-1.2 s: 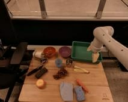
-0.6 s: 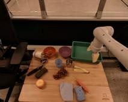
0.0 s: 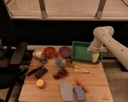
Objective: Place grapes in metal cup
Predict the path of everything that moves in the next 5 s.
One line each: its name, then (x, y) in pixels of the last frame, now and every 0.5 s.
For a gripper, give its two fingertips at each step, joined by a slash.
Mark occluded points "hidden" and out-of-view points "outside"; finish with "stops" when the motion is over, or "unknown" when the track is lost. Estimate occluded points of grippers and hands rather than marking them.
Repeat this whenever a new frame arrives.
bunch of dark red grapes: (61, 74) (61, 74) (61, 74) (61, 74) (61, 74) (61, 74) (61, 74) (61, 74) (60, 74) (61, 74) (63, 71)
robot's right gripper: (93, 63)/(88, 53) (93, 63)/(88, 53) (91, 64)/(85, 53) (81, 65)/(75, 56) (76, 66)/(68, 57) (76, 67)/(67, 58) (69, 74)/(57, 67) (66, 77)/(55, 71) (66, 77)/(58, 72) (64, 75)/(62, 73) (65, 70)/(64, 69)

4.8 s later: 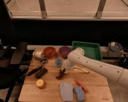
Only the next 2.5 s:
bunch of dark red grapes: (61, 74) (65, 66) (65, 64) (66, 61) (67, 61) (67, 62)
robot's right gripper: (64, 72)/(63, 72) (67, 65)/(66, 65) (69, 58)/(68, 57) (67, 57)/(67, 57) (68, 60)/(66, 56) (72, 64)/(67, 53)

